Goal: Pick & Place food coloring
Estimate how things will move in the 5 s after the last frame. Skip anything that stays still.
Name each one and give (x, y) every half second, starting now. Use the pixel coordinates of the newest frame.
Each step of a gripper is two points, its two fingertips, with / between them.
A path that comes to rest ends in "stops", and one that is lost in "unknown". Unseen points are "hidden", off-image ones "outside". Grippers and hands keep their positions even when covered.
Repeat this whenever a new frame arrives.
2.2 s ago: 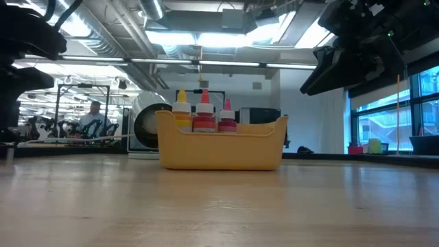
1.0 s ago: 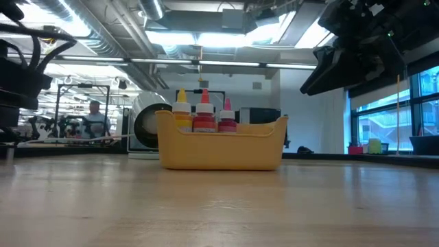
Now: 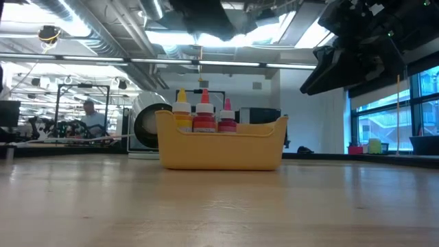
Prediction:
dark food coloring bottle with white cap: (233, 30) (257, 90) (257, 118) (260, 117) (265, 115) hidden hidden hidden hidden hidden hidden
robot's left gripper: (231, 39)/(231, 35) (253, 102)/(255, 100) (250, 126)/(252, 126) (253, 125)/(254, 125) (258, 123)/(260, 122) (249, 79)/(249, 77) (154, 73)/(147, 67) (68, 117)/(58, 113) (9, 113)/(0, 98) outside outside

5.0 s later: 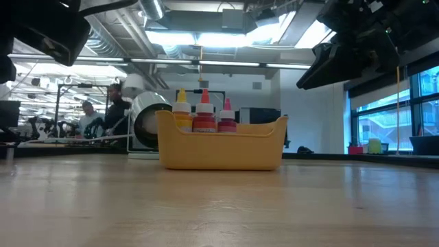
yellow-green food coloring bottle: hidden hidden (110, 106) (208, 76) (239, 81) (241, 97) (247, 121) hidden hidden hidden hidden
robot's left gripper: outside outside (72, 121)/(66, 118) (216, 68)/(217, 65) (237, 80)/(238, 78) (244, 83)/(245, 81) (245, 118)/(246, 118) (245, 118)/(246, 118) (220, 42)/(219, 37) (149, 63)/(148, 59) (131, 65)/(130, 60)
robot's right gripper: (301, 87)/(297, 86) (301, 87)/(297, 86) (301, 87)/(296, 85) (301, 88)/(297, 86) (302, 88)/(297, 86) (302, 88)/(297, 86) (302, 89)/(298, 87) (303, 89)/(298, 87) (306, 92)/(302, 91) (313, 75)/(311, 77) (327, 78)/(325, 81)

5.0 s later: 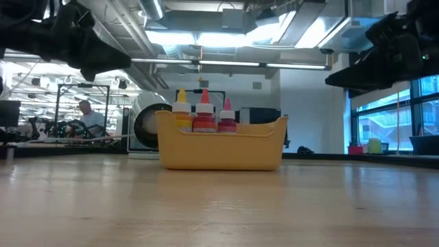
robot's left gripper: (131, 65)/(130, 60) (121, 53)/(120, 49) (120, 54)/(119, 50) (121, 63)/(120, 59) stops
robot's right gripper: (327, 78)/(325, 81) (339, 71)/(336, 74) (346, 59)/(342, 64) stops

